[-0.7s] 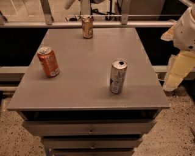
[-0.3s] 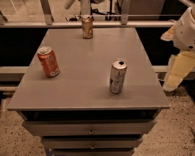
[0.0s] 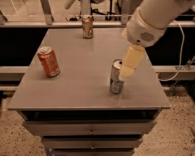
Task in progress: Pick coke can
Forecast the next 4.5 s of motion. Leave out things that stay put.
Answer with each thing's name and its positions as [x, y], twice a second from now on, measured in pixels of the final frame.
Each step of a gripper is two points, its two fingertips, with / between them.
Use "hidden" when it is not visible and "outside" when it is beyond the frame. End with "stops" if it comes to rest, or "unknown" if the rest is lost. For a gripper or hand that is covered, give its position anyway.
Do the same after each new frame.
red coke can: [49, 62] [49, 62] [49, 62] [49, 62] [49, 62] [49, 62] [49, 62] [48, 62] [54, 54] [60, 47]
robot gripper: [122, 79]/[123, 34] [91, 74]/[96, 32] [73, 74]/[81, 34] [62, 75]/[72, 37] [51, 77]/[63, 41] [48, 77]/[61, 41] [43, 73]/[55, 46] [40, 68]/[49, 51] [46, 59]/[54, 44] [52, 51]/[60, 37]

